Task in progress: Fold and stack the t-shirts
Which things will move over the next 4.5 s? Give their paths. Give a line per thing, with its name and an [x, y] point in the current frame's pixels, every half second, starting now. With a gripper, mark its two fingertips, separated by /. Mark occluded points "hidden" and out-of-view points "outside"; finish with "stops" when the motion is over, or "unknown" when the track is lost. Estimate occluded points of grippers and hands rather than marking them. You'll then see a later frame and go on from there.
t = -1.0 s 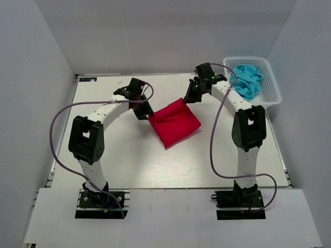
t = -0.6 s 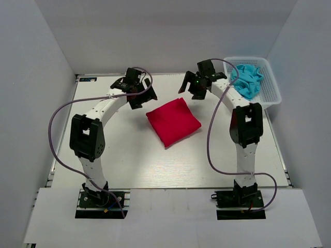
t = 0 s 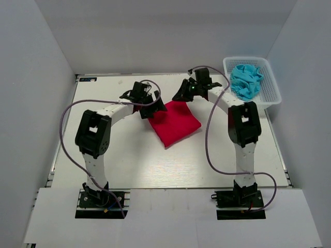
red t-shirt: [174, 122] [169, 125] [167, 127] [167, 127] [157, 121] [133, 107] [104, 91] [99, 90] stops
robot's left gripper: [154, 116]/[167, 110] [155, 113]/[168, 108] [147, 107]/[161, 103] [142, 126]/[154, 125] [150, 127]/[150, 127] [115, 100]/[115, 100] [85, 86]/[85, 86] [77, 85]/[92, 84] [89, 82]/[106, 78] [120, 121]/[137, 118]
robot's right gripper: [173, 99]/[174, 99] [175, 112]/[175, 112] [175, 106]/[186, 110] [183, 108]/[196, 111] [189, 110]/[203, 112] [190, 106]/[205, 108] [188, 98]/[202, 100] [187, 96]/[201, 99] [195, 107]/[210, 110] [208, 131]/[223, 135]

